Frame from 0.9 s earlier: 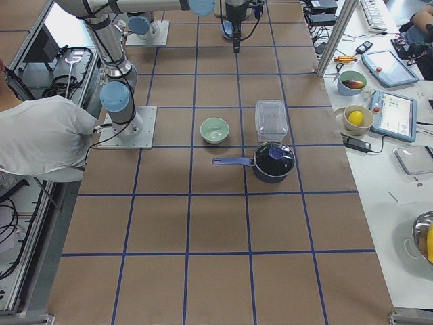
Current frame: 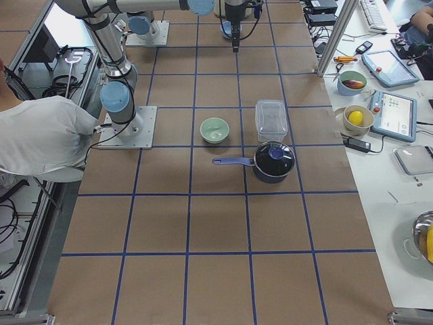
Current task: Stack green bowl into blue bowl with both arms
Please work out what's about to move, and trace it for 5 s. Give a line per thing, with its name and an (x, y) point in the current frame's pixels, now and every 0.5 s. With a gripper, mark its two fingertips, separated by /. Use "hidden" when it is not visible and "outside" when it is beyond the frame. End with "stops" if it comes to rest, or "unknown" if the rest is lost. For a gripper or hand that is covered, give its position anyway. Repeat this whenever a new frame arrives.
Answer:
green bowl: (214, 130) (214, 130) (214, 130) (214, 130) (214, 130) (214, 130) (214, 130) (214, 130) (214, 130) (217, 124) (221, 116)
blue bowl: (231, 30) (231, 30) (231, 30) (231, 31) (229, 44) (227, 56) (227, 62) (228, 65) (230, 68) stops
robot's left gripper: outside (232, 13)/(233, 22) (230, 29)/(231, 37) (229, 35)/(229, 37) (233, 38)/(233, 39) (232, 60)/(233, 60) (229, 68)/(230, 69) (231, 71)/(231, 72) (240, 54)/(241, 61) (242, 10)/(244, 17) outside
robot's right gripper: (236, 38)/(236, 52) (236, 38)/(236, 52) (235, 38)/(236, 52) (235, 39)/(236, 53) (235, 41)/(235, 54) (232, 51)/(234, 65) (224, 87)/(226, 103) (217, 122)/(217, 138) (214, 134)/(214, 150) (213, 143)/(213, 146) (219, 134)/(219, 135)

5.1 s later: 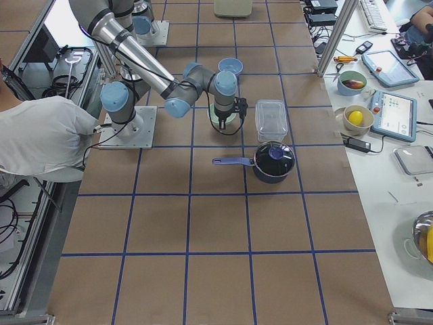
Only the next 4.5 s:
green bowl: (222, 114) (229, 85) (230, 74) (230, 66) stops
robot's right gripper: (222, 125)/(222, 126) (229, 92)/(229, 93) (229, 72)/(229, 73) (226, 72)/(226, 73) (226, 73)/(226, 74) (234, 64)/(233, 72) (241, 41)/(240, 53) (235, 32)/(236, 45) (233, 38)/(232, 51) (230, 38)/(229, 51)

